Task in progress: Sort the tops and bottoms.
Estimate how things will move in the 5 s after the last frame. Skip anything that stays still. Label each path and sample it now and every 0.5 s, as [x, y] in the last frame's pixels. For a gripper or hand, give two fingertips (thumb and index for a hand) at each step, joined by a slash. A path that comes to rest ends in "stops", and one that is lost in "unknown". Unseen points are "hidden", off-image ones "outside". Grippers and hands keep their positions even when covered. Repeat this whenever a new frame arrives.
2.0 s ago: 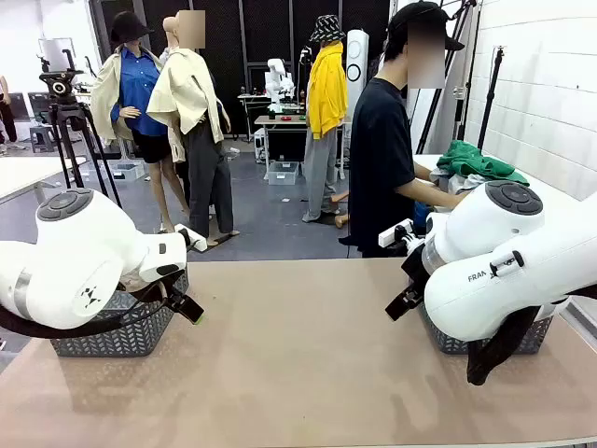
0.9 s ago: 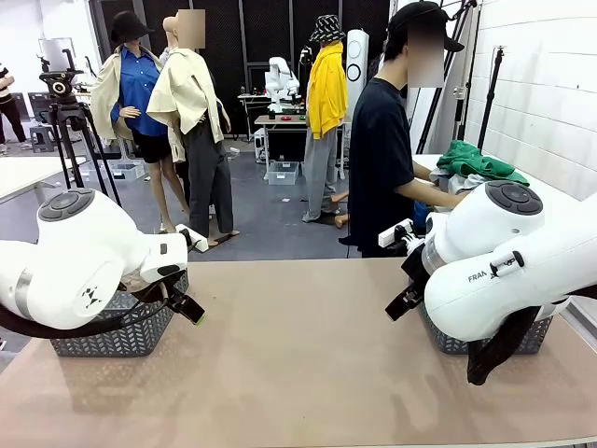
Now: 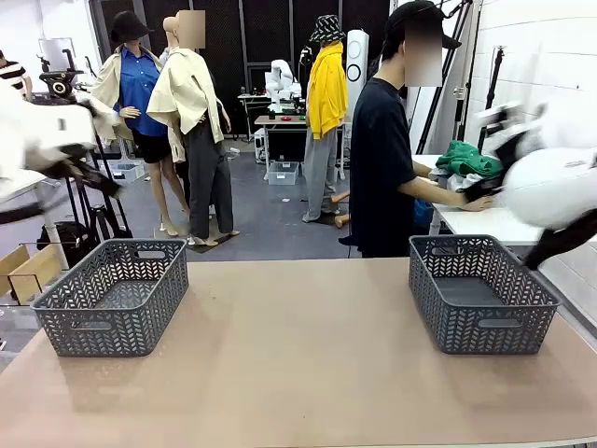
white perforated plastic basket: [473, 190] [462, 186] [429, 180] [396, 174] [360, 180] [321, 194] [312, 210] [307, 221] [302, 231] [297, 254] [295, 285]
green shorts: [479, 163] [465, 155] [431, 151] [398, 148] [363, 155] [326, 168] [319, 182] [314, 205] [308, 244] [313, 291] [322, 332]
dark blue button shirt: hidden hidden hidden [384, 175] [361, 184] [321, 199] [312, 215] [307, 225] [303, 228] [298, 253] [297, 292]
light blue garment: hidden [464, 175] [428, 171] [392, 166] [356, 172] [319, 186] [312, 200] [305, 214] [299, 234] [293, 268] [292, 301]
white garment: [468, 180] [457, 173] [425, 169] [393, 165] [356, 172] [316, 186] [309, 200] [304, 212] [299, 219] [297, 256] [300, 314]
hand on the left: [484, 194]/[493, 199] [465, 180]/[476, 183] [415, 175]/[424, 179] [364, 170]/[372, 176] [316, 172]/[322, 180] [271, 178]/[273, 189] [259, 195]/[261, 205] [248, 210]/[250, 221] [238, 233]/[236, 248] [232, 256]/[227, 275] [231, 272]/[224, 292]
hand on the right: [444, 172]/[451, 178] [435, 164]/[442, 171] outside outside outside [382, 181]/[376, 195] [380, 192]/[371, 207] [373, 199]/[367, 217] [364, 215]/[367, 232] [361, 241]/[367, 260] [361, 262]/[368, 286]
robot's left gripper: [129, 198]/[97, 178] outside outside outside stops
robot's right gripper: [488, 189]/[452, 204] outside outside stops

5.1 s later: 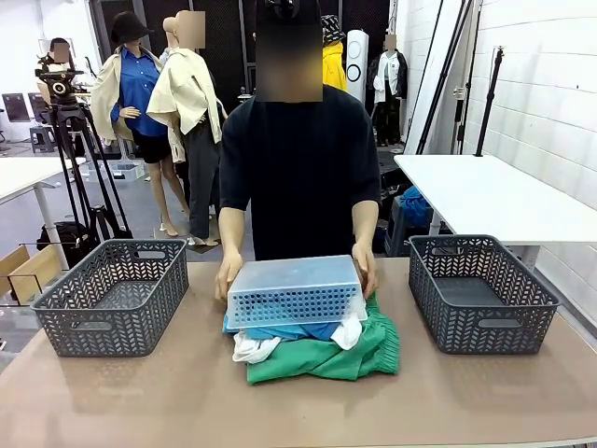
white perforated plastic basket: [295, 291] [293, 217] [296, 182] [292, 203] [296, 216] [296, 220] [307, 217] [335, 209] [341, 206] [355, 203] [347, 208]
hand on the left: [231, 275]/[224, 296] [233, 233]/[239, 250] [239, 179]/[243, 200] [239, 191]/[236, 206] [243, 199]/[240, 213] [243, 203]/[242, 218] [254, 202]/[254, 217] [287, 196]/[292, 209] [292, 197]/[297, 210] [293, 203]/[300, 215] [285, 199]/[292, 209]
hand on the right: [361, 266]/[368, 291] [364, 214]/[364, 235] [354, 190]/[351, 209] [349, 190]/[350, 206] [349, 198]/[353, 212] [348, 202]/[353, 215] [354, 196]/[360, 209] [376, 189]/[385, 195] [380, 185]/[389, 191] [387, 181]/[393, 193] [384, 188]/[387, 199]

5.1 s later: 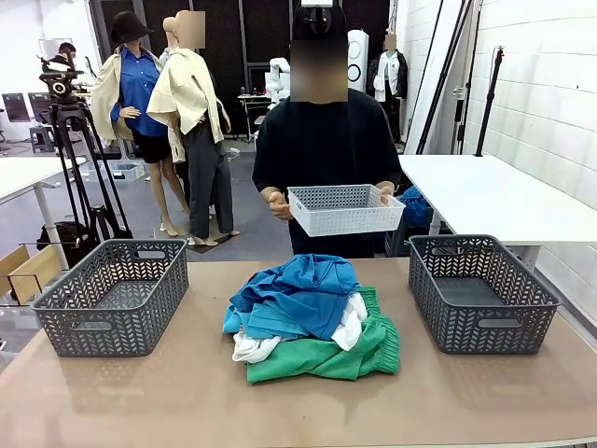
white perforated plastic basket: [345, 209] [341, 210] [348, 208] [395, 199] [435, 197] [475, 194] [492, 194] stops
hand on the left: [284, 198]/[290, 207] [280, 196]/[287, 207] [292, 193]/[297, 206] [361, 186]/[361, 200] [416, 187]/[421, 198] [471, 187]/[481, 196] [483, 190]/[492, 197] [466, 193]/[472, 201] [388, 221]/[389, 229] [299, 250]/[294, 258] [258, 257]/[254, 265]
hand on the right: [383, 189]/[386, 200] [380, 191]/[382, 200] [382, 188]/[385, 197] [407, 176]/[417, 182] [433, 172]/[443, 180] [459, 168]/[469, 178] [466, 163]/[475, 171] [461, 157]/[468, 161] [406, 217]/[412, 224] [392, 235]/[398, 245] [349, 253]/[356, 259]

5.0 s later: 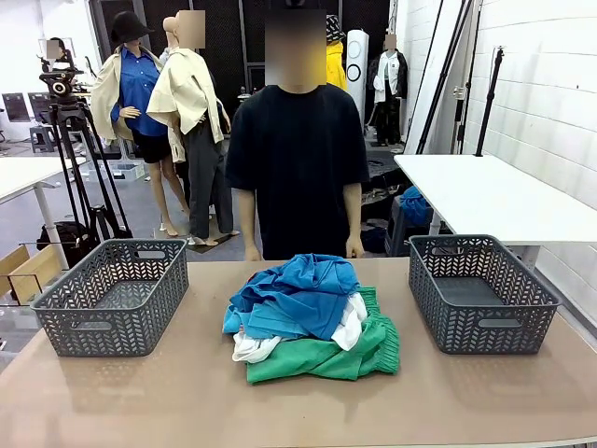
hand on the right: [349, 253]/[356, 259] [362, 253]/[368, 260] [366, 265]/[371, 273] outside outside outside outside outside outside outside outside
robot's left gripper: outside outside outside [32, 207]/outside [157, 192]/[140, 173] [235, 247]/[225, 224] [239, 249]/[229, 225] [276, 249]/[267, 225] [303, 268]/[298, 245] [299, 282]/[296, 259] [299, 287]/[295, 264]

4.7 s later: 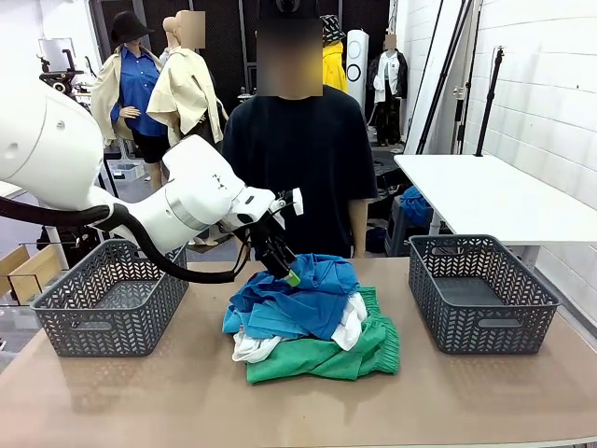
dark blue button shirt: [297, 293] [297, 293] [297, 293] [297, 289] [300, 276] [284, 211] [301, 119] [308, 130] [290, 144] [285, 152] [289, 156]
hand on the left: outside outside outside outside outside outside outside outside [172, 159]/[158, 157] [162, 173]/[147, 178] [146, 197]/[129, 213]
robot's left gripper: [297, 284]/[294, 261] [300, 287]/[297, 265] [304, 281]/[301, 269] [304, 276]/[303, 273] [296, 215]/[295, 213] [292, 91]/[292, 89] outside outside outside stops

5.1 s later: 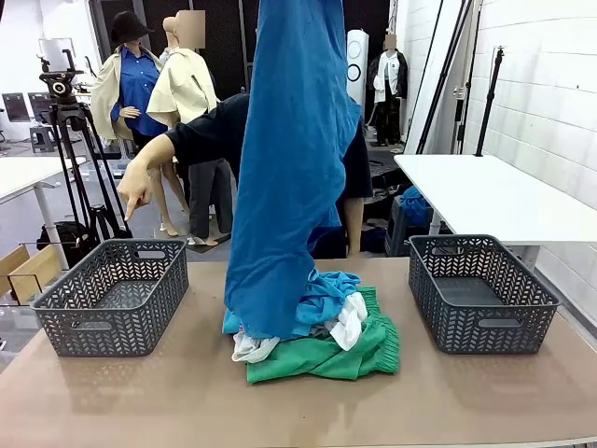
dark blue button shirt: [290, 157] [290, 158] [290, 159] [288, 159] [245, 146] [140, 114] [78, 122] [103, 148] [125, 201] [116, 250] [104, 287]
hand on the left: [143, 202]/[126, 220] [140, 205]/[125, 224] [142, 206]/[127, 226] [148, 204]/[135, 224] [154, 201]/[141, 219] [159, 196]/[147, 210] [159, 196]/[145, 212] [165, 194]/[152, 211] [168, 195]/[155, 208] [167, 196]/[154, 212] [167, 196]/[153, 214]
robot's left gripper: outside outside outside outside outside outside outside outside [90, 69]/[87, 67] [64, 128]/[61, 127] [66, 239]/[63, 239]

